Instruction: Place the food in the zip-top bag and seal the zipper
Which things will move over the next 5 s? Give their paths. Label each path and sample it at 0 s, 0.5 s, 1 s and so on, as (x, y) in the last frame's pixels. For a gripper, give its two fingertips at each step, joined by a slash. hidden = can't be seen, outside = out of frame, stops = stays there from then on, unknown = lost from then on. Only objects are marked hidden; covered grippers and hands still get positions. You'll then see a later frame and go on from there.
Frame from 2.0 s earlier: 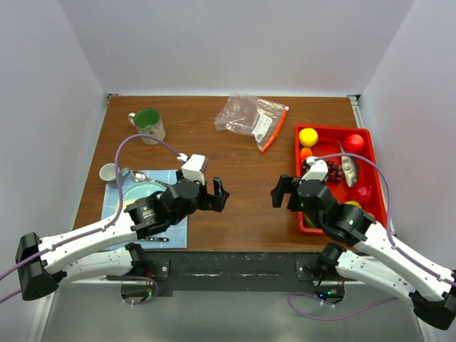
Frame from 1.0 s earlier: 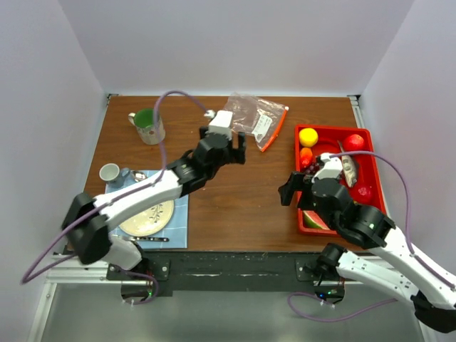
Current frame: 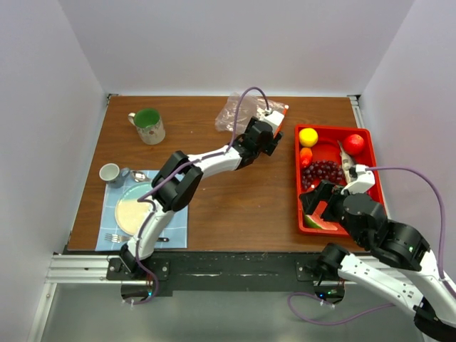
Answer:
clear zip-top bag with orange zipper: (253, 120) (254, 124) (252, 130) (251, 132) (249, 130) (242, 128) (235, 134) (233, 139) (232, 149) (235, 151) (238, 155)
robot's left gripper: (255, 132)/(270, 141) (256, 137)/(256, 137) (235, 141)/(235, 141) (246, 135)/(264, 144) (251, 140)/(267, 152) (249, 143)/(255, 147) (246, 148)/(246, 148) (238, 154)/(238, 154) (237, 160)/(237, 160) (236, 161)/(236, 161) (234, 166)/(234, 166)
robot's right gripper: (300, 194)/(325, 198) (298, 195)/(323, 198) (281, 188)/(307, 190) (318, 180)/(342, 188) (318, 192)/(342, 199) (315, 194)/(339, 201) (321, 199)/(345, 205) (303, 199)/(327, 204) (290, 196)/(314, 202) (284, 195)/(307, 200) (279, 190)/(301, 196)

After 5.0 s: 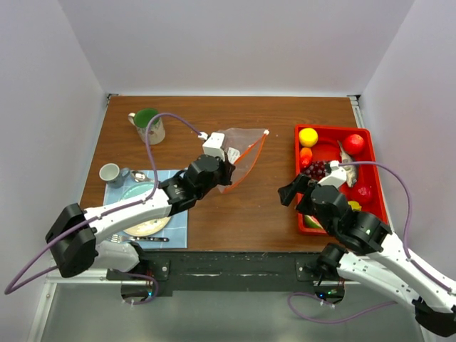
clear zip-top bag with orange zipper: (238, 155) (234, 157) (238, 161) (246, 162) (249, 165) (251, 166) (252, 164) (250, 165) (249, 166) (250, 167) (252, 162)
robot's left gripper: (234, 166)/(234, 166) (229, 167)/(229, 167) (233, 170)/(233, 170) (240, 172)/(240, 172) (242, 171)/(242, 171) (241, 169)/(241, 169) (238, 163)/(242, 165) (241, 162)/(249, 165) (243, 162)/(253, 168) (252, 169)/(259, 174) (244, 160)/(244, 160)
robot's right gripper: (279, 190)/(301, 196) (270, 184)/(292, 190) (259, 181)/(279, 187) (254, 175)/(273, 181) (264, 167)/(276, 172) (271, 166)/(271, 166) (272, 164)/(272, 164) (267, 161)/(267, 161) (265, 155)/(265, 155) (266, 157)/(266, 157) (270, 157)/(270, 157)

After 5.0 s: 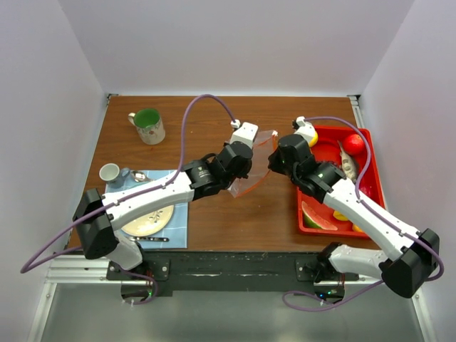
clear zip-top bag with orange zipper: (252, 162) (252, 162) (249, 160) (255, 160) (262, 159) (267, 157) (267, 157) (267, 156) (269, 159) (265, 163) (261, 153)
yellow lemon: (308, 137) hidden hidden (308, 137) (308, 137) (308, 137) (311, 136) (318, 136) (282, 168) (271, 172) (248, 171)
robot's left gripper: (244, 159)/(244, 159) (240, 157)/(240, 157) (248, 159)/(248, 159) (257, 162)/(257, 162) (264, 159)/(264, 159) (268, 156)/(268, 156) (269, 157)/(269, 157) (270, 155)/(270, 155) (272, 157)/(272, 157) (275, 156)/(275, 156) (267, 150)/(267, 150)
robot's right gripper: (271, 157)/(271, 157) (277, 160)/(277, 160) (271, 162)/(284, 164) (288, 148)/(311, 155) (303, 133)/(321, 145) (301, 128)/(317, 141) (306, 130)/(316, 140) (317, 129)/(330, 140) (276, 162)/(289, 170) (276, 158)/(296, 167) (301, 154)/(325, 165)

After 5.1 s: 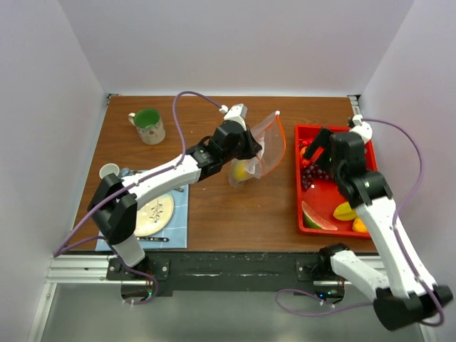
clear zip-top bag with orange zipper: (259, 150) (260, 150) (260, 150) (260, 150) (261, 150) (264, 152) (267, 155) (262, 155) (254, 149) stops
yellow lemon: (242, 171) (240, 171) (240, 171) (239, 171) (242, 172) (246, 173) (250, 175) (249, 179) (247, 181) (245, 182) (242, 183)
orange-red mango: (306, 157) (306, 157) (306, 157) (306, 157) (301, 155) (289, 151) (276, 154) (257, 161) (250, 159) stops
robot's left gripper: (261, 147)/(261, 147) (264, 147)/(264, 147) (264, 147)/(264, 147) (266, 146)/(266, 146) (264, 145)/(264, 145) (268, 148)/(268, 148) (270, 148)/(270, 148) (264, 144)/(264, 144) (250, 142)/(250, 142) (247, 142)/(247, 142) (246, 144)/(246, 144)
robot's right gripper: (308, 149)/(332, 161) (305, 149)/(319, 157) (302, 151)/(314, 158) (302, 155)/(311, 161) (313, 144)/(322, 149) (295, 142)/(306, 145) (278, 150)/(289, 153) (281, 128)/(305, 136) (320, 133)/(336, 144) (314, 137)/(323, 146) (307, 135)/(313, 144)

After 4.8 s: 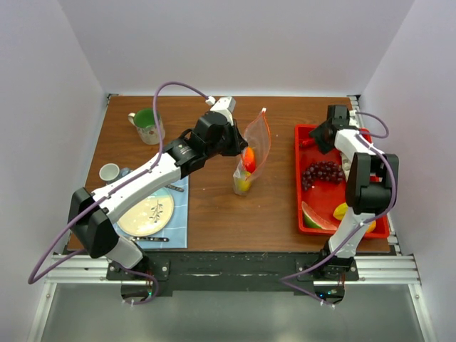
clear zip-top bag with orange zipper: (252, 152) (252, 152) (251, 152) (251, 150) (249, 150) (248, 150) (248, 150) (246, 151) (245, 155) (245, 159) (247, 159)
yellow lemon: (243, 183) (240, 183) (242, 182) (241, 181) (240, 180) (240, 180) (240, 180) (238, 177) (233, 181) (229, 185) (229, 185)
red chili pepper: (319, 142) (319, 142) (319, 138) (320, 133) (282, 131) (255, 140) (249, 148) (247, 146) (242, 159) (238, 170) (239, 170)
robot's right gripper: (311, 138)/(318, 148) (303, 140)/(309, 149) (309, 140)/(310, 141) (309, 132)/(312, 134) (274, 146)/(277, 147) (252, 156)/(253, 156) (247, 162)/(249, 163) (247, 152)/(249, 153) (250, 143)/(263, 150) (314, 148)/(332, 160) (319, 158)/(330, 179)

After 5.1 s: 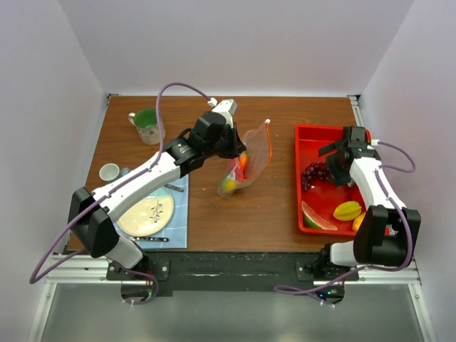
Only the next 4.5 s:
bunch of purple grapes: (321, 173) (321, 173) (321, 162) (319, 141) (290, 126) (272, 136) (265, 140) (265, 140) (261, 148) (254, 165)
robot's right gripper: (321, 157)/(330, 179) (322, 163)/(327, 184) (326, 167)/(326, 167) (335, 142)/(336, 143) (292, 124)/(293, 124) (274, 135)/(275, 136) (265, 144)/(266, 144) (267, 146)/(269, 145) (258, 150)/(266, 147) (263, 146)/(281, 142)

